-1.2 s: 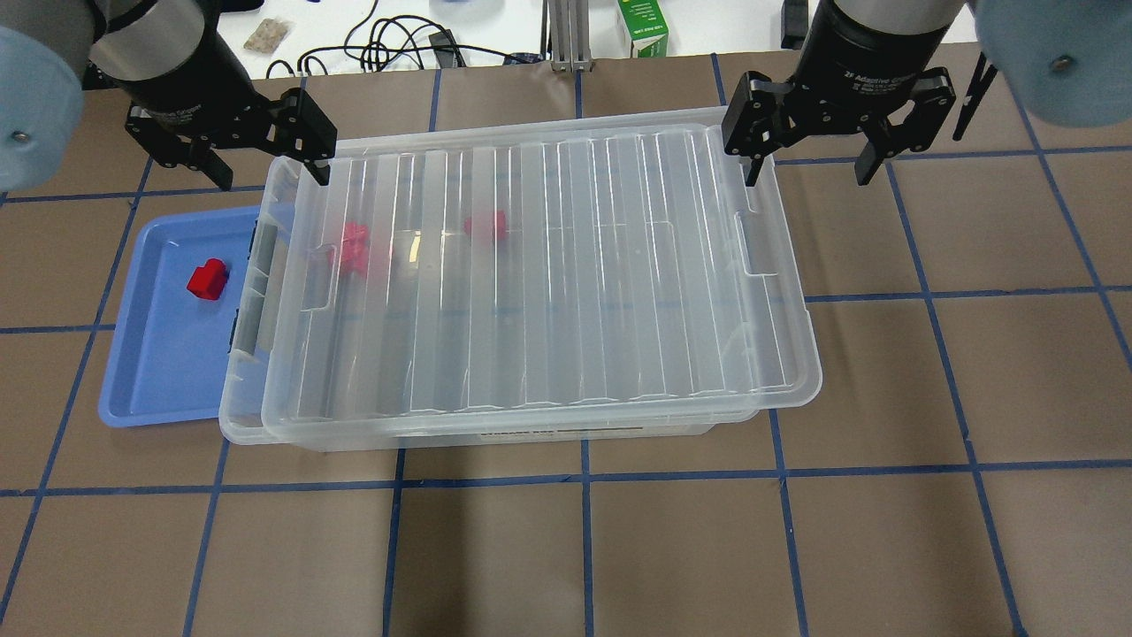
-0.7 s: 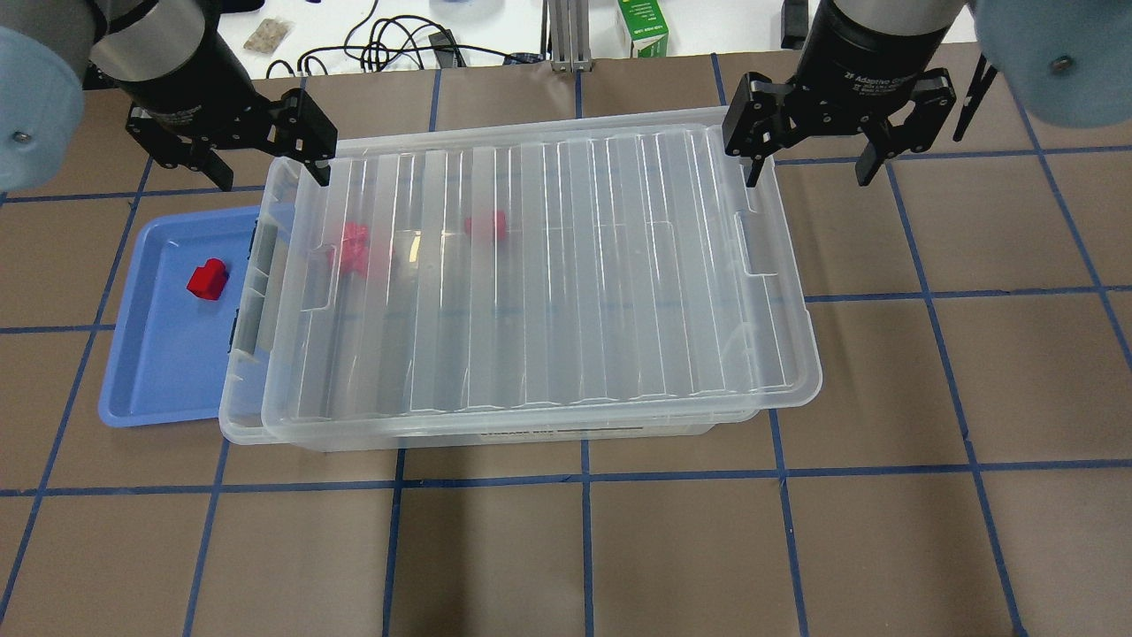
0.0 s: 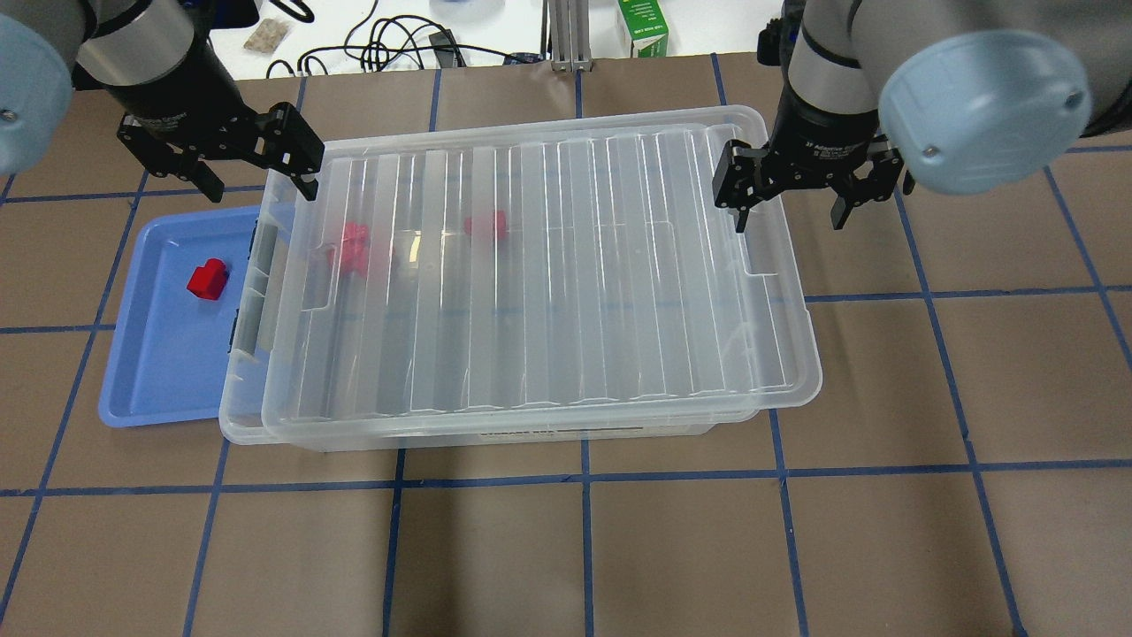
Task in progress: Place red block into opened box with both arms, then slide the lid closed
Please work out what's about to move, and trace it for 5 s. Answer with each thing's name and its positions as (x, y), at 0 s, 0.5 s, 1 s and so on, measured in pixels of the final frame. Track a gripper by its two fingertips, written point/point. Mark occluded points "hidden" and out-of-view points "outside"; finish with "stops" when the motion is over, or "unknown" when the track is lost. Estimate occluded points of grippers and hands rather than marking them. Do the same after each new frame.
clear plastic lid: (538, 271) (538, 271) (542, 270) (609, 266) (661, 264) (673, 264) stops
red block: (209, 278) (209, 278) (209, 278) (209, 278) (209, 278) (207, 276) (190, 246) (192, 202) (265, 214) (321, 281) (350, 326)
robot's left gripper: (224, 195)/(311, 193) (157, 207)/(233, 206) (134, 230)/(196, 233) (147, 245)/(200, 255) (165, 272)/(213, 283) (185, 287)/(217, 294) (156, 256)/(176, 259) (189, 206)/(214, 209) (282, 248)/(308, 251) (322, 308)/(346, 309) (338, 337)/(362, 336)
robot's right gripper: (747, 217)/(834, 218) (760, 251)/(838, 246) (800, 247)/(878, 242) (870, 242)/(951, 238) (908, 245)/(991, 241) (926, 243)/(1010, 238) (881, 170)/(970, 163) (777, 160)/(874, 158) (768, 168)/(865, 168) stops

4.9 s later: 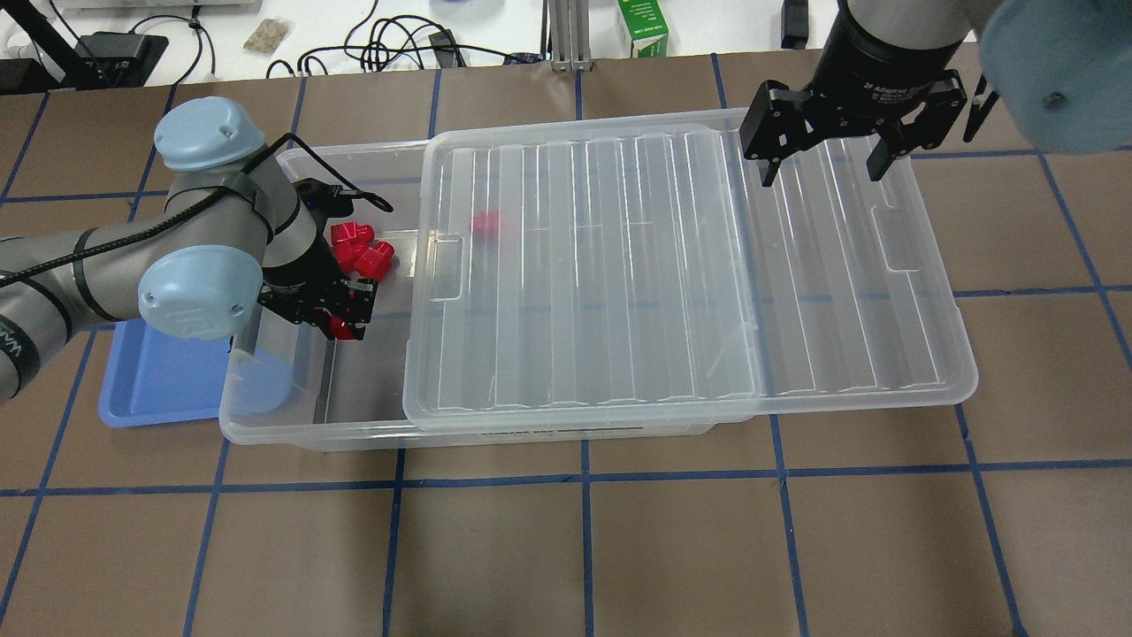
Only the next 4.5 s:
clear plastic lid: (674, 264) (674, 264) (674, 264) (674, 264) (674, 264) (674, 264) (666, 264) (615, 264) (547, 270) (528, 271)
red block: (345, 322) (363, 334) (373, 341) stops
robot's left gripper: (335, 332)/(359, 332) (351, 342)/(374, 342) (324, 307)/(382, 304) (265, 234)/(342, 231) (239, 196)/(328, 198) stops
robot's right gripper: (771, 173)/(867, 171) (770, 174)/(866, 172) (772, 173)/(868, 172) (833, 166)/(933, 165) (971, 201)/(1073, 200) (993, 272)/(1083, 276) (955, 278)/(1038, 283) (890, 268)/(967, 268) (814, 270)/(888, 261) (801, 262)/(876, 251)

